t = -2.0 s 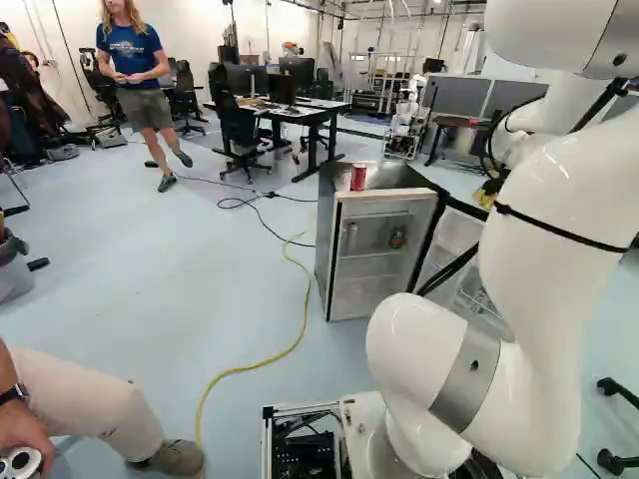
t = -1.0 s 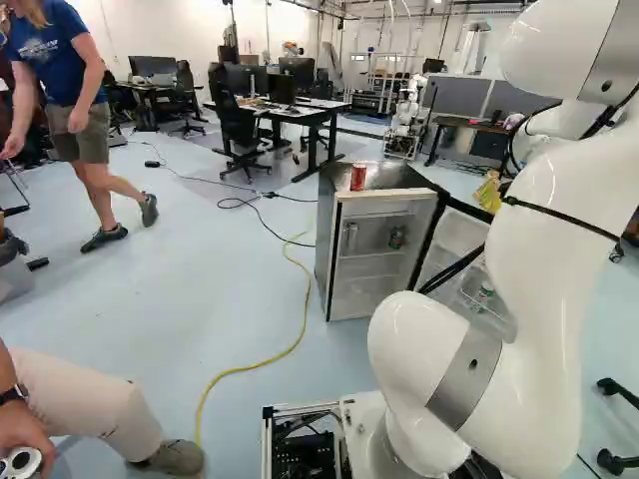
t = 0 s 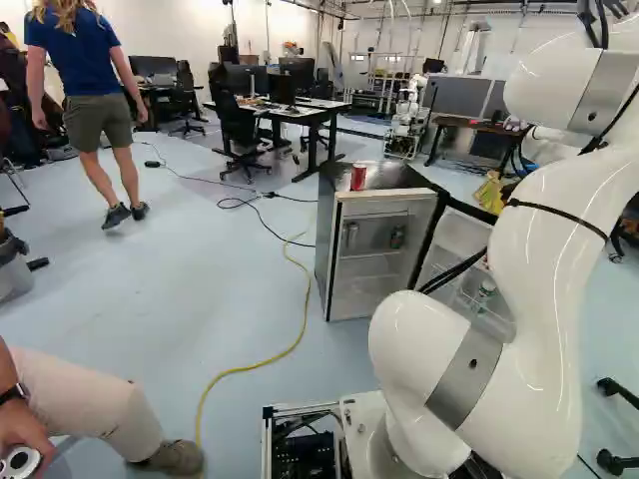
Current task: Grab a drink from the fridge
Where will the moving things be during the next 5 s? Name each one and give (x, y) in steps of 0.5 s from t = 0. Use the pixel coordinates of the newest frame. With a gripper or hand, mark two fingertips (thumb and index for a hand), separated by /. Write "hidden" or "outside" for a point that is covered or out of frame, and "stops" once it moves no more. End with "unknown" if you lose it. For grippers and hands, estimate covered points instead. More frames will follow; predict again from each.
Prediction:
mini fridge door: (471, 277) (471, 277) (471, 277) (471, 277) (471, 277) (470, 278) (467, 281) (462, 285) (457, 288) (450, 291) (442, 292)
robot's right gripper: (505, 204)/(549, 222) (502, 210)/(545, 228) (502, 214)/(544, 232) (505, 218)/(548, 237) (509, 221)/(554, 242) (512, 226)/(559, 249) (510, 232)/(559, 257) (508, 238)/(558, 265) (498, 242)/(550, 269) (486, 245)/(538, 273) (471, 247)/(523, 274)

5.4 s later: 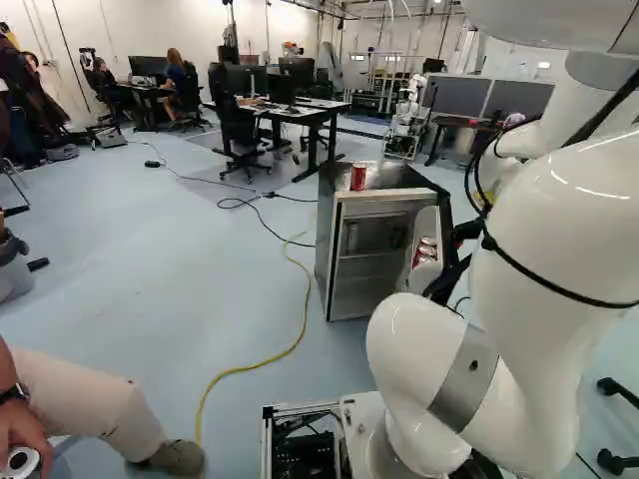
mini fridge door: (435, 292) (423, 292) (409, 289) (399, 284) (393, 278) (390, 272) stops
robot's right gripper: (459, 249)/(510, 275) (441, 249)/(492, 273) (420, 245)/(468, 265) (399, 241)/(446, 257) (380, 236)/(425, 247) (369, 230)/(412, 239) (368, 232)/(411, 240) (369, 235)/(411, 242) (371, 237)/(412, 242) (373, 234)/(413, 239) (371, 232)/(411, 236)

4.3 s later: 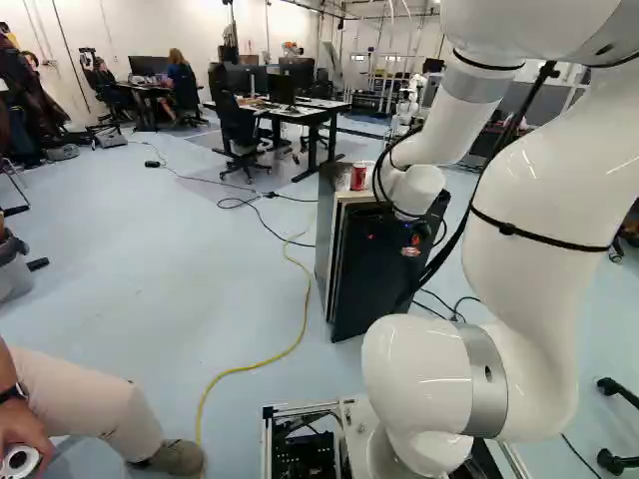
robot's right gripper: (372, 237)/(412, 241) (373, 232)/(413, 237) (368, 231)/(407, 234) (363, 229)/(402, 231) (358, 227)/(396, 229) (353, 224)/(391, 226) (349, 222)/(386, 223) (347, 220)/(383, 221) (349, 225)/(386, 226) (354, 219)/(393, 219) (349, 202)/(389, 199)

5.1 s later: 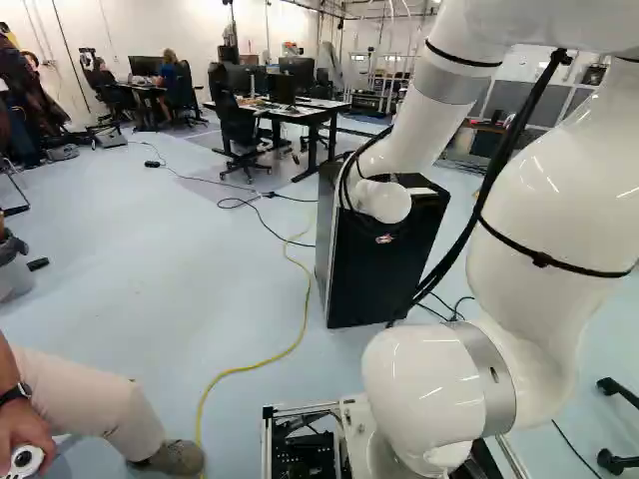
robot's right gripper: (350, 197)/(389, 195) (356, 179)/(397, 179) (347, 178)/(386, 177) (349, 181)/(387, 178) (344, 180)/(381, 174) (342, 178)/(379, 176) (343, 175)/(379, 179) (342, 174)/(377, 178) (340, 175)/(375, 179) (339, 176)/(373, 180) (348, 176)/(361, 178)

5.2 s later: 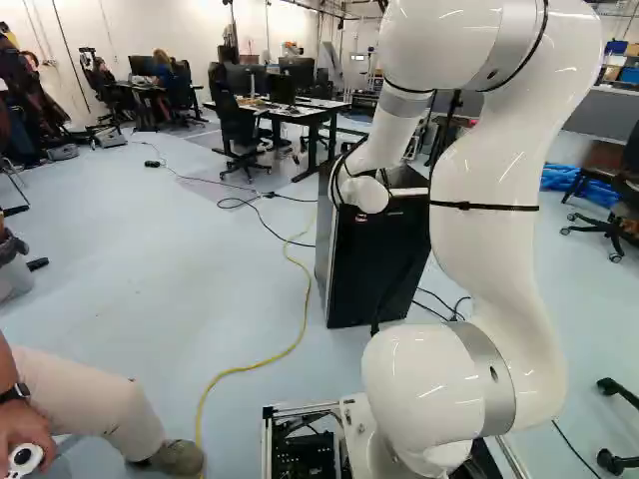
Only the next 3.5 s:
human hand: (45, 468)/(30, 476) (44, 469)/(29, 476) (41, 475)/(26, 477) (32, 477)/(17, 477) outside outside outside outside
robot's right gripper: (349, 176)/(361, 178) (350, 168)/(362, 170) (350, 165)/(363, 166) (349, 166)/(362, 168) (348, 171)/(361, 172) (346, 183)/(360, 183) (344, 198)/(359, 198) (343, 209)/(358, 208)

